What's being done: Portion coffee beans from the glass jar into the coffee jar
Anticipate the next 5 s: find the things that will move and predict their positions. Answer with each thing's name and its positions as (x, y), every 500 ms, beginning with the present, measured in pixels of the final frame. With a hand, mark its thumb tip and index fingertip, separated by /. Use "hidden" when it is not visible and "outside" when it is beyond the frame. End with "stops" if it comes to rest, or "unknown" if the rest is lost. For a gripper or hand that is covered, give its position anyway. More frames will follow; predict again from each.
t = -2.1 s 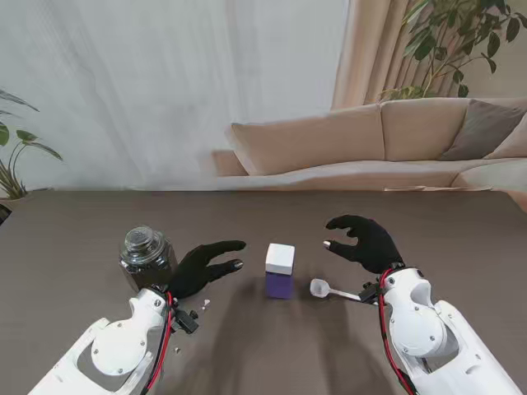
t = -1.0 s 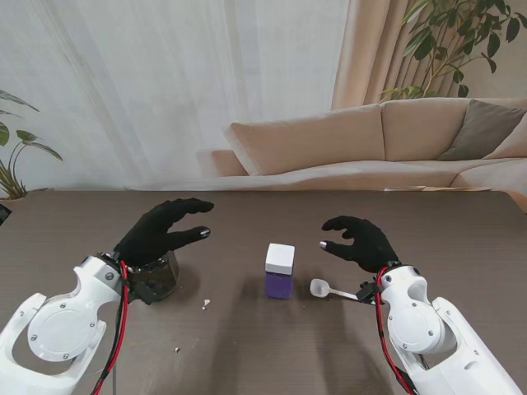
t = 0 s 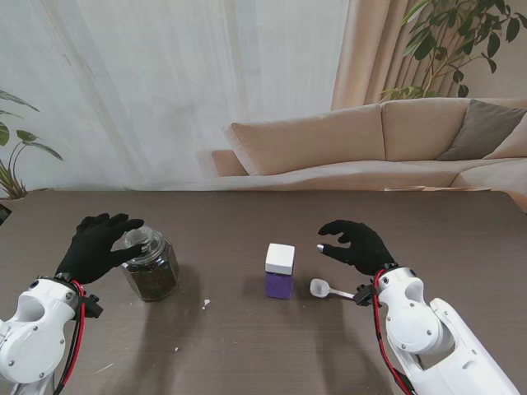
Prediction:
glass jar of coffee beans: (151, 270) (152, 268) (168, 264) (183, 262) (200, 263) (217, 264) (228, 268) stops
clear glass lid: (142, 243) (145, 240) (161, 237) (178, 236) (196, 237) (214, 239) (226, 243) stops
left hand: (147, 249)/(143, 222) (148, 254)/(147, 226) (166, 255)/(162, 223) (182, 256)/(179, 222) (198, 258)/(198, 223) (215, 260)/(217, 225) (224, 265)/(230, 229) (226, 259)/(234, 230) (232, 243)/(239, 219) (230, 241)/(242, 214) (228, 245)/(244, 218)

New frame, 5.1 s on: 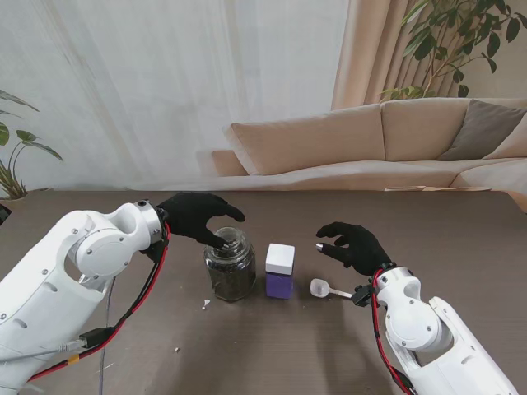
clear glass lid: (228, 244) (228, 244) (228, 244) (229, 243) (229, 242) (230, 242) (229, 236) (224, 227) (190, 234) (160, 252) (159, 270)
left hand: (227, 246)/(244, 219) (227, 256)/(246, 226) (225, 257)/(246, 230) (228, 257)/(244, 232) (232, 257)/(243, 231) (236, 255)/(243, 229) (236, 250)/(242, 223) (231, 241)/(236, 211) (199, 248)/(201, 217) (170, 267)/(170, 235) (171, 282)/(168, 253)

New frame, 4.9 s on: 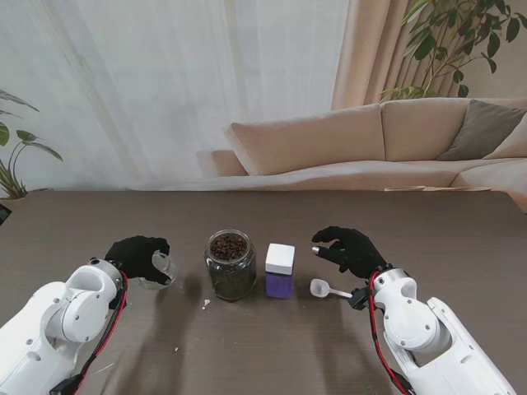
clear glass lid: (158, 270) (165, 272) (168, 276) (167, 280) (163, 282) stops
left hand: (170, 282)/(167, 253) (177, 282)/(173, 254) (180, 286)/(175, 258) (179, 290)/(175, 263) (177, 287)/(174, 266) (179, 282)/(176, 260) (187, 262)/(184, 239) (197, 246)/(196, 221) (202, 248)/(203, 219) (204, 251)/(204, 222) (203, 253)/(203, 224)
right hand: (313, 249)/(312, 240) (313, 249)/(313, 240) (313, 249)/(313, 240) (313, 249)/(313, 240) (313, 249)/(312, 241) (312, 249)/(312, 242) (312, 250)/(312, 242) (311, 251)/(311, 243) (303, 253)/(303, 240) (282, 258)/(280, 231) (274, 265)/(270, 234)

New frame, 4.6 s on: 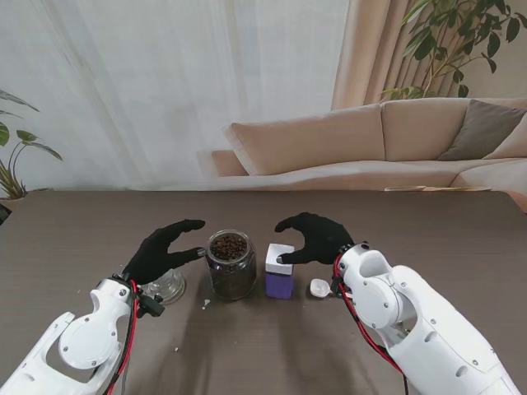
purple square jar: (279, 281) (279, 281) (280, 281) (282, 284) (282, 279) (261, 251) (241, 223) (229, 223) stops
white square cap: (280, 258) (280, 258) (280, 259) (281, 262) (280, 257) (266, 227) (252, 198) (241, 200) stops
left hand: (204, 252)/(204, 223) (202, 254)/(202, 224) (201, 256)/(201, 226) (203, 257)/(203, 228) (208, 256)/(208, 225) (225, 251)/(220, 209) (241, 247)/(232, 194) (241, 245)/(231, 190) (242, 247)/(232, 197) (246, 249)/(234, 200) (248, 250)/(234, 201)
right hand: (278, 259)/(276, 230) (273, 267)/(267, 236) (270, 276)/(262, 245) (273, 283)/(266, 259) (272, 276)/(265, 253) (253, 248)/(252, 221) (234, 220)/(238, 190) (223, 222)/(226, 189) (221, 226)/(223, 193) stops

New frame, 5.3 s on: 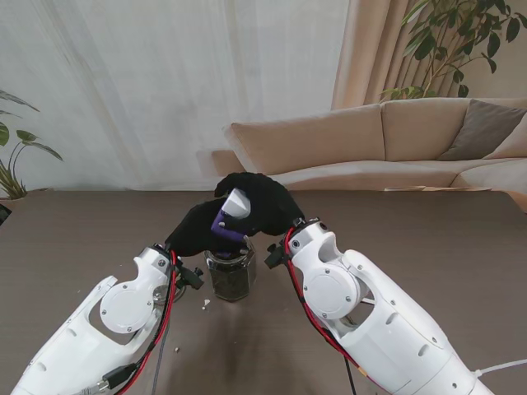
purple square jar: (230, 228) (228, 229) (229, 232) (230, 232) (226, 232) (221, 233) (217, 234) (214, 236) stops
white square cap: (239, 204) (240, 206) (240, 210) (241, 211) (241, 210) (238, 211) (235, 214) (233, 215) (231, 218) stops
left hand: (246, 252)/(233, 202) (245, 255)/(231, 204) (245, 258)/(231, 207) (246, 259)/(230, 208) (242, 258)/(227, 207) (237, 259)/(223, 208) (232, 260)/(218, 209) (228, 262)/(215, 210) (226, 264)/(212, 211) stops
right hand: (220, 224)/(216, 195) (222, 225)/(218, 196) (224, 232)/(220, 204) (226, 234)/(217, 206) (226, 232)/(218, 199) (233, 227)/(233, 193) (239, 224)/(244, 196) (247, 225)/(234, 193) (244, 217)/(245, 187) (237, 216)/(253, 205) (241, 227)/(243, 201)

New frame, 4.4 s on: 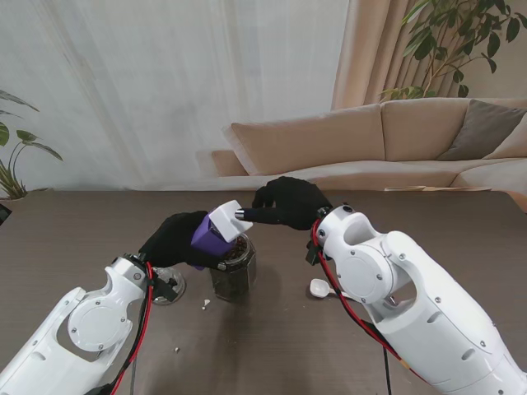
purple square jar: (211, 240) (214, 240) (217, 240) stops
white square cap: (231, 221) (233, 220) (236, 220) (236, 220) (237, 220) (239, 219) (240, 218) (240, 217) (240, 217) (238, 216) (243, 206)
right hand: (236, 214)/(254, 206) (240, 225)/(244, 202) (244, 235)/(234, 197) (239, 219)/(241, 189) (232, 221)/(253, 209) (246, 231)/(234, 203) (249, 241)/(230, 198) (234, 224)/(248, 204) (237, 232)/(247, 201) (235, 238)/(239, 198) (237, 229)/(245, 190)

